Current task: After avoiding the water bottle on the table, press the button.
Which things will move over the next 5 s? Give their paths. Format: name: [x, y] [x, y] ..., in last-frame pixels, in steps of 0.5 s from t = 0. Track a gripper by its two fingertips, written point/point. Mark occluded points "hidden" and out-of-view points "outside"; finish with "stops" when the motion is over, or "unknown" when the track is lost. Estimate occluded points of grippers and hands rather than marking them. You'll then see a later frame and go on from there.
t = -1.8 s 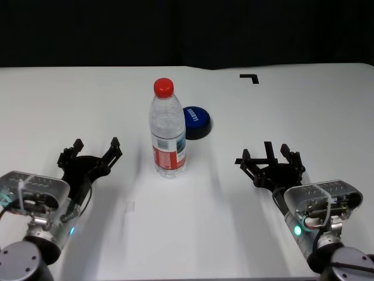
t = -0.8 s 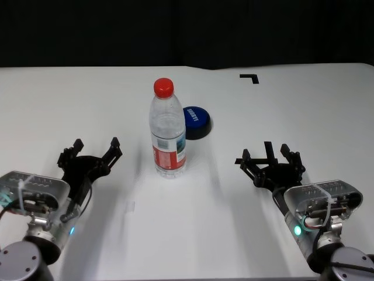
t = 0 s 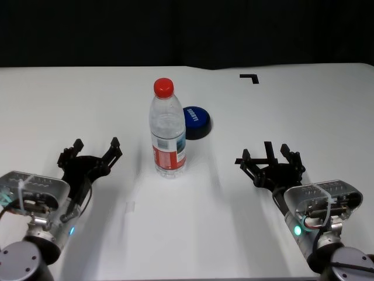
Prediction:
robot's left gripper: [65, 132]/[103, 137] [63, 130]/[102, 136] [63, 128]/[103, 137] [61, 128]/[102, 139] [61, 130]/[103, 143] [66, 134]/[107, 149] [77, 133]/[117, 149] [88, 131]/[127, 148] [98, 128]/[135, 146] [107, 123]/[143, 142] [112, 119]/[147, 138]

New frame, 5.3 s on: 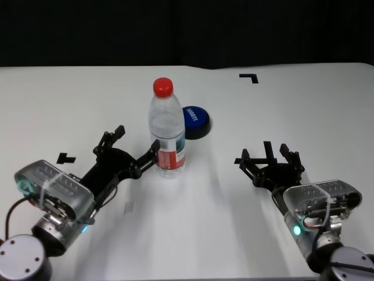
robot's left gripper: [113, 116]/[149, 135] [115, 114]/[150, 134] [114, 114]/[149, 134] [97, 117]/[134, 135] [72, 122]/[112, 138] [55, 127]/[98, 142] [46, 132]/[90, 145] [44, 139]/[88, 151] [46, 141]/[89, 153] [49, 134]/[92, 147] [53, 125]/[95, 139]

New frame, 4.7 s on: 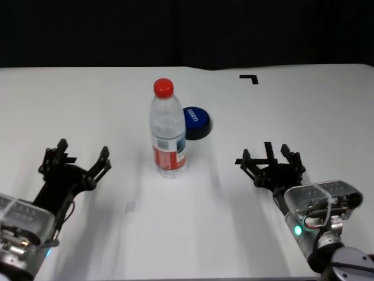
robot's left gripper: [51, 130]/[93, 144] [54, 123]/[95, 137] [55, 119]/[96, 134] [55, 116]/[95, 131] [58, 110]/[96, 125] [61, 104]/[99, 120] [67, 99]/[103, 116] [74, 94]/[109, 111] [79, 91]/[113, 108] [84, 88]/[118, 105] [90, 85]/[123, 102]

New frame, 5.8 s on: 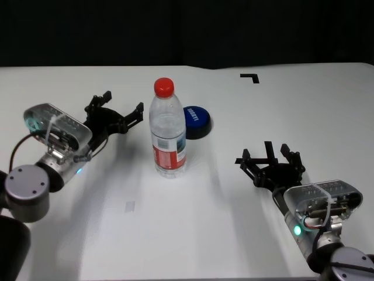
robot's left gripper: [101, 81]/[133, 99] [107, 80]/[138, 97] [113, 78]/[144, 96] [118, 77]/[148, 95] [121, 76]/[151, 94] [126, 76]/[155, 94] [125, 76]/[154, 94] [110, 75]/[141, 91] [94, 76]/[127, 92] [77, 81]/[113, 96] [63, 86]/[101, 100]

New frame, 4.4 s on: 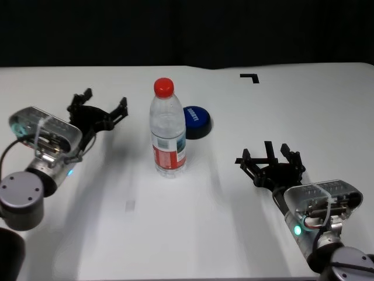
robot's left gripper: [81, 80]/[116, 95] [66, 85]/[103, 99] [53, 90]/[93, 103] [45, 97]/[86, 110] [38, 107]/[80, 119] [32, 115]/[75, 126] [29, 125]/[73, 135] [27, 134]/[72, 142] [27, 139]/[72, 146] stops

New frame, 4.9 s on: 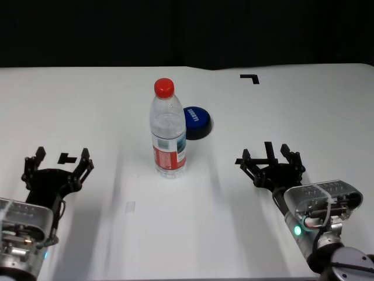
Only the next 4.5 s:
robot's right gripper: [245, 147]/[282, 142] [245, 146]/[282, 142] [245, 142]/[281, 137] [244, 129]/[282, 123] [244, 114]/[281, 107] [240, 104]/[276, 96] [231, 97]/[267, 88] [220, 92]/[255, 83] [211, 90]/[244, 80] [201, 89]/[233, 79]

